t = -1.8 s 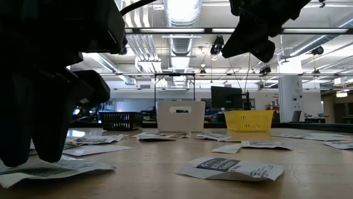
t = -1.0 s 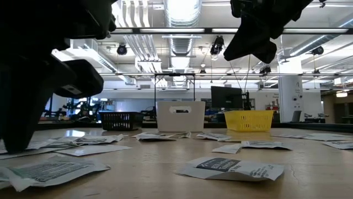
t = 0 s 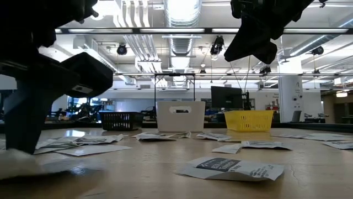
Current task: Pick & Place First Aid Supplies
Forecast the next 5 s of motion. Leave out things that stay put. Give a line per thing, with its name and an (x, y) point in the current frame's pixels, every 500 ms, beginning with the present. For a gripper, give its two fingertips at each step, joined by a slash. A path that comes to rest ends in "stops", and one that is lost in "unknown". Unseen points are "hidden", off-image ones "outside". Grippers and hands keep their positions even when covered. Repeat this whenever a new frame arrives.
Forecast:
white printed sachet: (11, 165) (11, 161) (12, 160) (13, 162) (14, 163) (15, 161) (15, 158) (23, 150) (61, 128) (100, 105) (136, 85)
white towelette packet with fine print: (51, 165) (49, 160) (47, 159) (45, 160) (43, 160) (40, 159) (36, 157) (33, 156) (31, 156) (29, 157) (28, 158)
robot's left gripper: (23, 167)/outside (15, 179)/outside (1, 163)/outside (11, 102)/(9, 102) (38, 93)/(37, 92) (24, 114)/outside (8, 159)/outside (7, 172)/outside outside (21, 120)/(21, 120) (140, 86)/(140, 86)
robot's right gripper: (226, 58)/(227, 60) (226, 58)/(227, 60) (226, 58)/(227, 60) (228, 58)/(228, 60) (247, 56)/(247, 58) (247, 61)/(247, 63) (247, 61)/(247, 63) (246, 62)/(246, 63) (246, 62)/(246, 63) (248, 59)/(248, 61) (227, 53)/(226, 55)

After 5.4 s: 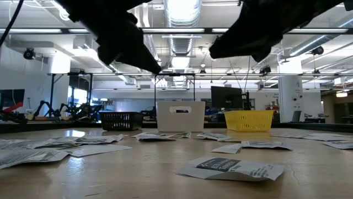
white printed sachet: (161, 74) (181, 56) (184, 50) (185, 50) (189, 57) (201, 72) (221, 81) (236, 87) (241, 98) (245, 104) (247, 112)
robot's left gripper: (159, 69)/(159, 69) (175, 55)/(175, 55) (178, 54)/(178, 54) (179, 52)/(179, 52) (180, 53)/(181, 54) (170, 51)/(175, 56) (145, 57)/(148, 60) (136, 72)/(140, 74) (143, 81)/(146, 81) (157, 77)/(157, 75) (150, 80)/(148, 77)
robot's right gripper: (208, 53)/(209, 56) (192, 47)/(196, 52) (185, 39)/(190, 44) (186, 46)/(187, 47) (188, 50)/(188, 50) (206, 71)/(206, 71) (226, 74)/(226, 74) (237, 83)/(237, 83) (240, 94)/(240, 94) (246, 99)/(246, 99) (249, 110)/(249, 110)

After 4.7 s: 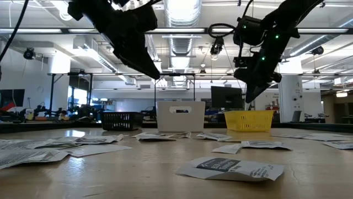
white printed sachet: (247, 107) (248, 116) hidden hidden hidden hidden hidden hidden hidden hidden hidden
robot's left gripper: (157, 77)/(157, 74) (141, 83)/(139, 80) (109, 94)/(104, 91) (95, 91)/(87, 87) (78, 101)/(68, 96) (105, 93)/(104, 85) (103, 108)/(100, 102) (101, 129)/(95, 126) (96, 139)/(89, 139) (94, 140)/(90, 140) (91, 139)/(91, 139)
robot's right gripper: (247, 103)/(247, 103) (249, 111)/(249, 111) (243, 104)/(246, 104) (249, 92)/(253, 91) (258, 92)/(259, 91) (261, 87)/(263, 87) (264, 90)/(265, 90) stops

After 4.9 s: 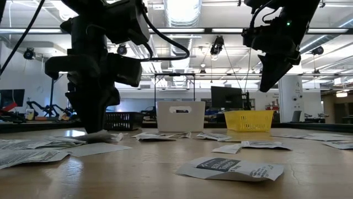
small white wipe packet: (99, 137) (100, 138) (100, 138) (100, 138) (100, 138) (100, 138) (100, 138) (100, 138) (99, 138) (100, 137) (104, 129)
robot's left gripper: (91, 141)/(91, 141) (97, 115)/(97, 115) (104, 112)/(102, 112) (114, 113)/(106, 113) (117, 122)/(108, 119) (116, 131)/(105, 130) (115, 139)/(104, 139) (112, 131)/(99, 128) (105, 147)/(91, 147) (94, 153)/(92, 153) (107, 125)/(107, 125)

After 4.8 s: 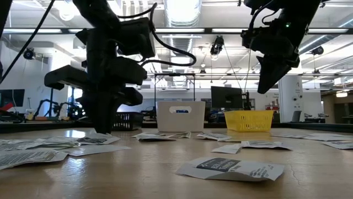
small white wipe packet: (100, 137) (110, 117) (120, 97) (126, 89) (125, 97) (122, 108) hidden hidden hidden hidden hidden
robot's left gripper: (100, 139)/(100, 139) (110, 119)/(109, 119) (120, 101)/(120, 101) (128, 78)/(128, 78) (123, 93)/(123, 93) (119, 103)/(119, 103) (118, 103)/(121, 104) (132, 92)/(136, 92) (135, 80)/(136, 79) (117, 81)/(115, 80) (85, 84)/(79, 83)
robot's right gripper: (261, 93)/(262, 93) (264, 92)/(265, 92) (263, 87)/(264, 87) (261, 86)/(262, 87) (260, 87)/(260, 87) (259, 86)/(259, 87) (260, 94)/(260, 95) (256, 92)/(256, 93) (238, 72)/(237, 72) (220, 55)/(218, 55) (199, 63)/(195, 59)

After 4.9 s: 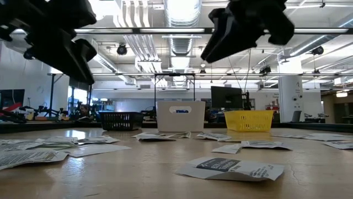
white printed sachet: (179, 135) (179, 135) (179, 135) (179, 135) (179, 135) (180, 133) (186, 129) (192, 91) (210, 73) (238, 85) (241, 101)
robot's left gripper: (92, 82)/(86, 81) (79, 87)/(72, 86) (78, 88)/(71, 87) (78, 91)/(72, 90) stops
robot's right gripper: (207, 62)/(202, 59) (195, 95)/(190, 90) (189, 125)/(184, 119) (188, 132)/(184, 127) (188, 134)/(185, 131) (187, 132)/(187, 132) (194, 127)/(194, 127) (201, 90)/(201, 90) (220, 72)/(220, 72) (246, 84)/(246, 84) (246, 101)/(246, 101)

